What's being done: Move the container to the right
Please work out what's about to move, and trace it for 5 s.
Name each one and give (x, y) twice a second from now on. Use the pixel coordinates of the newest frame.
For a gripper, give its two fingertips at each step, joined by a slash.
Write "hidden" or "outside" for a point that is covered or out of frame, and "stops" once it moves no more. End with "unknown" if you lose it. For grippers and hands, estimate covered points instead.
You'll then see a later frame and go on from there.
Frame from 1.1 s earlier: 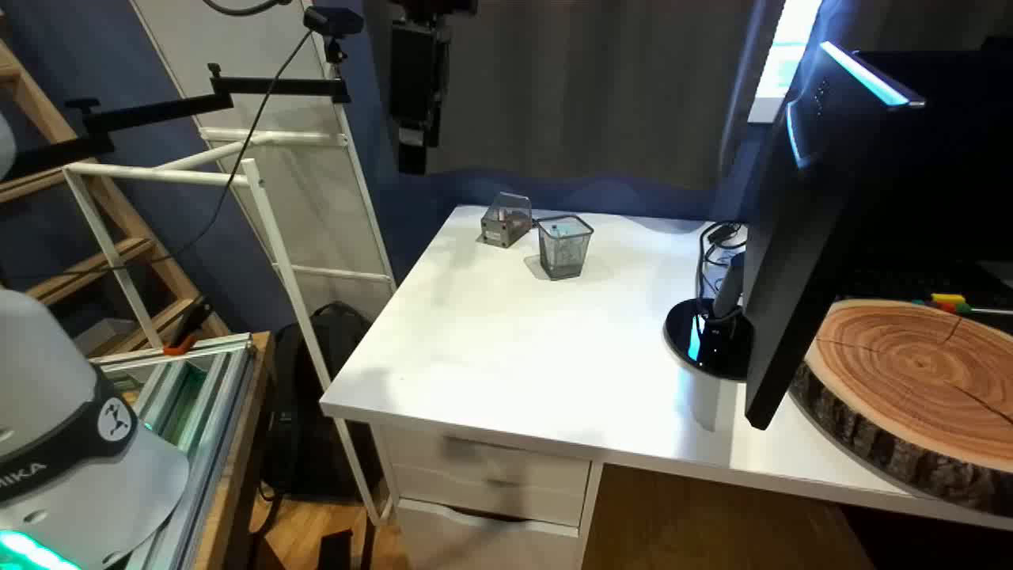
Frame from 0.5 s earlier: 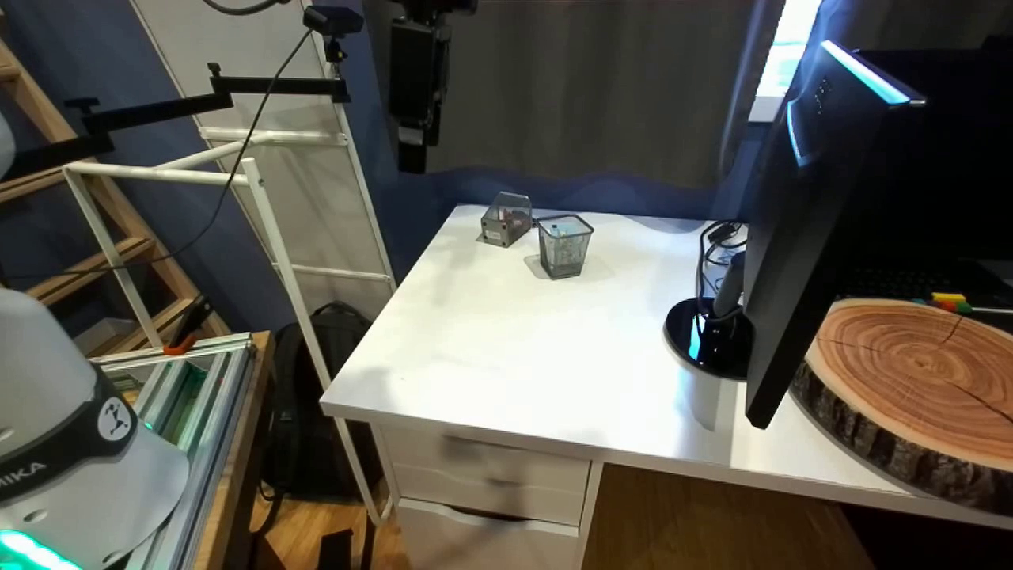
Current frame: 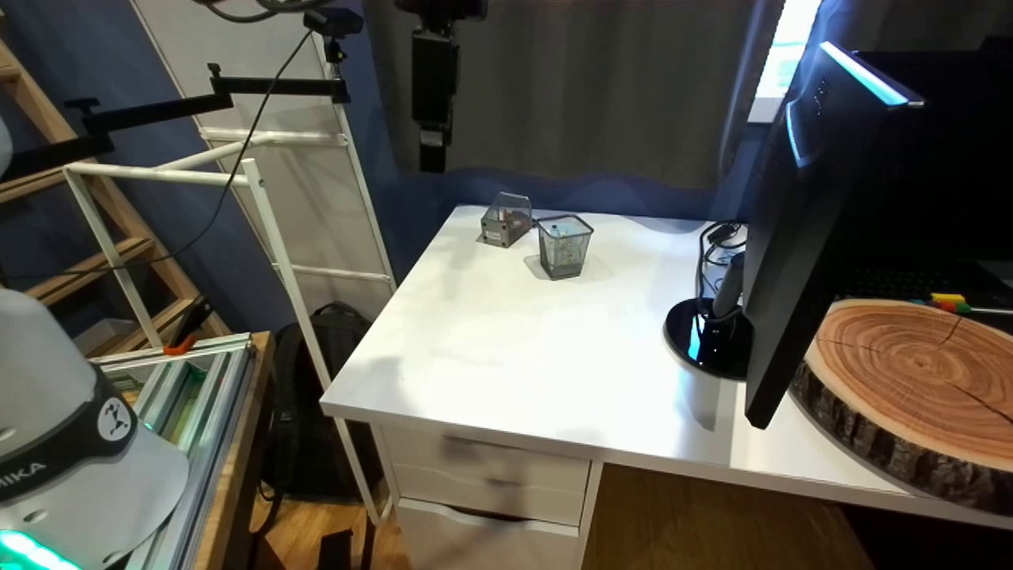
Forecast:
gray mesh container: (564, 247) (564, 247) (564, 247) (564, 247) (564, 247) (564, 247) (569, 249) (573, 251) (579, 258) (584, 272) (586, 293)
gripper: (437, 172)/(446, 147) (524, 168)/(510, 145) (528, 164)/(516, 141) (571, 202)/(558, 176) (571, 231)/(558, 206) (582, 241)/(566, 218) (587, 251)/(574, 234) (573, 255)/(570, 251) (589, 251)/(589, 249) (577, 281)/(578, 279) (575, 291)/(576, 289)

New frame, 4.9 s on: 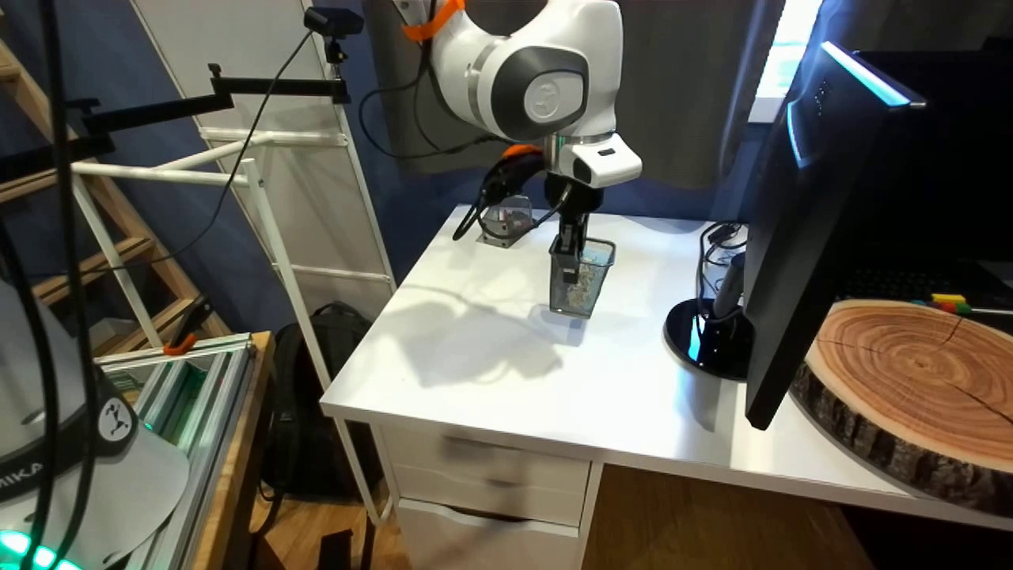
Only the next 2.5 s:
gray mesh container: (579, 277) (603, 338) (620, 345) (634, 356) (641, 385) (640, 393)
gripper: (573, 281)/(574, 280) (597, 349)/(597, 347) (596, 341)/(596, 339) (630, 373)/(630, 371) (632, 402)/(633, 398) (636, 403)/(640, 372)

